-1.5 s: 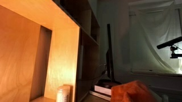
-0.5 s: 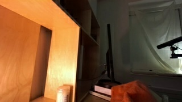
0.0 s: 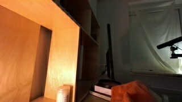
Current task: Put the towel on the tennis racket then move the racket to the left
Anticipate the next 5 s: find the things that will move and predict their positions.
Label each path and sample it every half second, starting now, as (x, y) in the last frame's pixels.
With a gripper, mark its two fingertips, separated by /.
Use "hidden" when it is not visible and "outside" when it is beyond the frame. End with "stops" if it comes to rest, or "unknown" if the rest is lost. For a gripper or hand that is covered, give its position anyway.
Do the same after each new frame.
gripper: outside outside outside outside outside outside outside (181, 37)/(179, 31) (181, 51)/(181, 51) outside outside

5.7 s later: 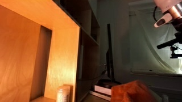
gripper: outside (167, 53)/outside (156, 54)/(177, 56) (147, 57)/(165, 58) (142, 59)/(158, 60) (146, 51)/(163, 52) (154, 52)/(176, 54) (147, 68)/(167, 74) (137, 76)/(153, 83) (130, 81)/(144, 88) (129, 85)/(143, 92)

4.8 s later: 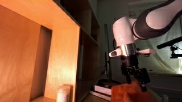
orange towel: (133, 94) (133, 94) (133, 94) (132, 94) (132, 95) (133, 96) (137, 96) (142, 94) (144, 91) (148, 92) (155, 96)
gripper: (129, 84)/(143, 91) (129, 85)/(142, 92) (128, 85)/(142, 92) (129, 87)/(143, 94) (135, 95)/outside outside outside (150, 93)/(152, 94) (150, 84)/(152, 85) (153, 87)/(155, 89) (161, 99)/(165, 101)

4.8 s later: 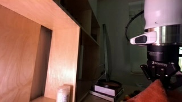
orange towel: (155, 94) (155, 98) (158, 97) (161, 98) (166, 98) (168, 99) stops
gripper: (158, 95)/(161, 96) outside outside outside outside outside (162, 97)/outside (174, 89)/outside (181, 90)/outside (173, 89)/outside (159, 90)/(180, 99)

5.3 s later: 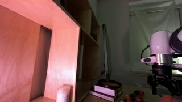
orange towel: (169, 99) (169, 99) (169, 99) (169, 99) (168, 99) (158, 98) (152, 98) (155, 97) (158, 96) (159, 94) (159, 94)
gripper: (155, 94)/outside (149, 101)/outside outside outside outside outside outside outside (152, 101)/outside (151, 96)/(154, 97) (150, 94)/(154, 95)

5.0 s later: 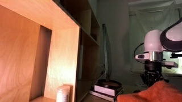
orange towel: (159, 94) (159, 94) (160, 95) (161, 98) (160, 99) (159, 100) stops
gripper: (150, 94)/(154, 95) (151, 94)/(154, 96) (152, 97)/(155, 98) outside outside outside outside outside outside outside outside

